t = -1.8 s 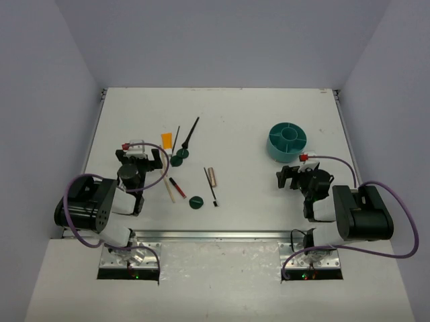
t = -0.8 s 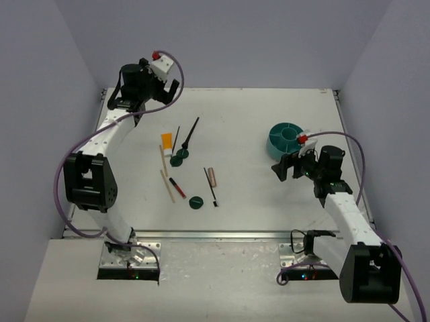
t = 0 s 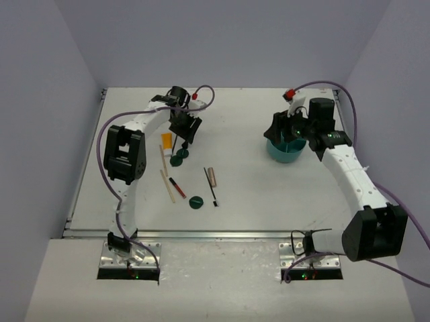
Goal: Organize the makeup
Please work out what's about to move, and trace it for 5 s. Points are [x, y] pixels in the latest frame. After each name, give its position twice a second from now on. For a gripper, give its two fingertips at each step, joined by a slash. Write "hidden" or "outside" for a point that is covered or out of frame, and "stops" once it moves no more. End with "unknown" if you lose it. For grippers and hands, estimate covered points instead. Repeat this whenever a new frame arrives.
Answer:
orange tube with white cap: [167, 144] [167, 144] [167, 144] [167, 144] [167, 144] [167, 144] [167, 144] [168, 143] [169, 142] [168, 140] [178, 122]
robot's left gripper: [185, 137]/[192, 143] [160, 128]/[171, 131] [158, 133]/[169, 136] [161, 138]/[171, 141] [163, 139]/[172, 141] [164, 141]/[172, 142] [165, 141]/[172, 142] [168, 140]/[172, 140] [169, 139]/[172, 140] [168, 137]/[171, 138] [174, 118]/[177, 119]
robot's right gripper: [265, 134]/[277, 128] [250, 148]/[262, 144] [251, 152]/[263, 148] [251, 155]/[263, 150] [251, 155]/[264, 150] [251, 156]/[264, 151] [252, 156]/[264, 151] [252, 156]/[265, 150] [251, 154]/[263, 149] [249, 150]/[261, 144] [237, 131]/[251, 127]

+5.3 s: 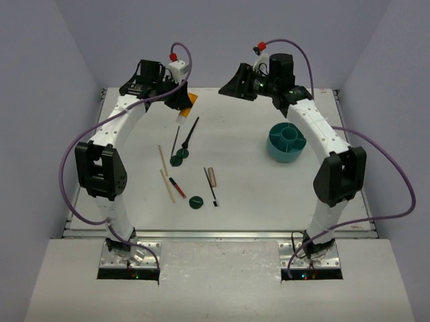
orange tube with white cap: [187, 108] [202, 113] [201, 114] [211, 111] [237, 104] [289, 113] [296, 126] [291, 132] stops
robot's left gripper: [190, 104]/[192, 105] [205, 109]/[207, 111] [206, 109]/[208, 111] [202, 109]/[208, 115] [192, 100]/[207, 111] [166, 119]/[184, 124] [165, 123]/[183, 128] [164, 124]/[182, 129] [170, 126]/[178, 129] [179, 149]/[184, 153] [182, 150]/[188, 156]
robot's right gripper: [220, 92]/[229, 94] [209, 95]/[217, 99] [204, 104]/[210, 108] [203, 109]/[203, 110] [237, 100]/[237, 100] [295, 116]/[295, 116] [298, 116]/[299, 116] [290, 124]/[297, 125] [287, 116]/[298, 116] [273, 117]/[282, 117] [271, 121]/[280, 120]

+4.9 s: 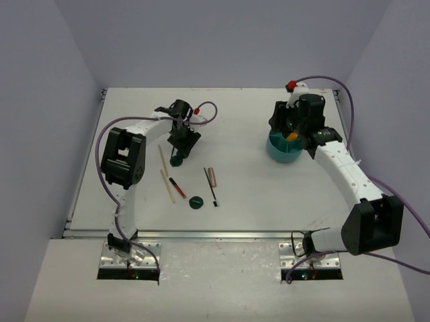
dark green round puff: [182, 154] [183, 153] [185, 152] [204, 126] [213, 125] [212, 127] [217, 131] [267, 119] [306, 126] [303, 130] hidden
robot's left gripper: [182, 150]/[188, 156] [185, 154]/[186, 155] [187, 153]/[187, 153] [206, 122]/[206, 122] [216, 125]/[216, 125] [216, 128]/[216, 128] [211, 123]/[220, 136] [199, 112]/[214, 125] [181, 138]/[196, 149] [179, 139]/[194, 151] [178, 140]/[193, 152]
robot's right gripper: [271, 121]/[280, 120] [271, 123]/[280, 122] [271, 123]/[281, 122] [230, 124]/[244, 122] [215, 121]/[222, 125] [216, 123]/[218, 125] [219, 126]/[219, 126] [302, 107]/[302, 107] [309, 122]/[309, 122] [302, 123]/[302, 123] [300, 128]/[300, 127]

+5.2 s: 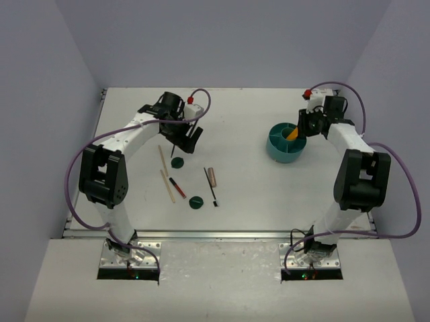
dark green round puff: [177, 162] [177, 162] [177, 162] [181, 158] [196, 132] [207, 110] [209, 110] [242, 105] [302, 101] [299, 120] [300, 131]
robot's left gripper: [177, 140]/[192, 152] [177, 147]/[187, 157] [174, 162]/[179, 167] [177, 164]/[177, 164] [197, 133]/[197, 133] [209, 114]/[209, 114] [209, 115]/[209, 115] [203, 108]/[214, 123] [193, 117]/[207, 131] [191, 121]/[205, 135] [191, 121]/[205, 134]
robot's right gripper: [296, 130]/[301, 129] [297, 124]/[304, 122] [301, 118]/[308, 117] [302, 118]/[309, 117] [271, 107]/[281, 104] [213, 111]/[221, 109] [208, 108]/[209, 108] [236, 99]/[236, 99] [306, 97]/[306, 97] [301, 118]/[301, 118] [297, 127]/[297, 127]

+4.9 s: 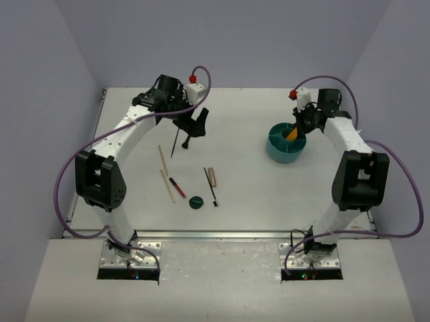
dark green round puff: [196, 202] [196, 202] [196, 202] [196, 202] [194, 201] [190, 199] [189, 197] [188, 191] [192, 175] [278, 109] [303, 120]
robot's left gripper: [191, 121]/[205, 134] [191, 121]/[205, 135] [190, 121]/[204, 134] [166, 119]/[184, 128] [137, 122]/[158, 128] [133, 128]/[154, 135] [133, 128]/[154, 135] [134, 130]/[154, 136] stops
robot's right gripper: [297, 126]/[297, 126] [297, 130]/[299, 129] [300, 118]/[309, 114] [261, 112]/[274, 100] [203, 198]/[205, 185] [193, 202]/[195, 192] [190, 203]/[190, 191] [189, 196]/[189, 196] [191, 184]/[191, 184] [276, 103]/[276, 103] [304, 119]/[304, 119]

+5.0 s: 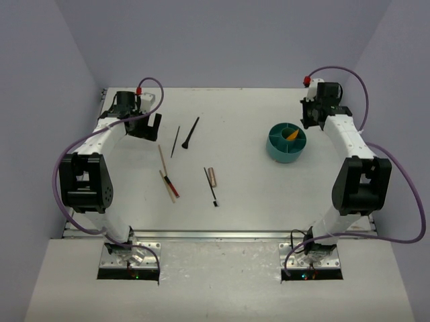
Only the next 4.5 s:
dark green round puff: [304, 121] [301, 132] [300, 134] hidden hidden hidden hidden hidden hidden hidden
beige makeup pencil: [163, 160] [163, 160] [163, 160] [163, 160] [163, 160] [163, 160] [163, 160] [163, 160] [160, 158] [159, 143]
beige makeup pencil: [167, 187] [167, 187] [167, 187] [167, 187] [167, 187] [167, 187] [167, 187] [165, 187] [152, 193] [152, 193]
robot's left gripper: [136, 132]/[156, 138] [136, 132]/[156, 139] [136, 133]/[156, 140] [138, 133]/[157, 140] [154, 136]/[168, 141] [156, 140]/[167, 145] [161, 154]/[168, 155] [164, 155]/[165, 155] [166, 154]/[166, 154] [161, 135]/[161, 135]
robot's right gripper: [305, 120]/[305, 120] [299, 130]/[299, 130] [297, 131]/[302, 131] [299, 128]/[304, 127] [307, 113]/[313, 112] [279, 128]/[285, 126] [273, 139]/[278, 137] [277, 139]/[283, 137] [279, 138]/[285, 136] [267, 139]/[274, 136]

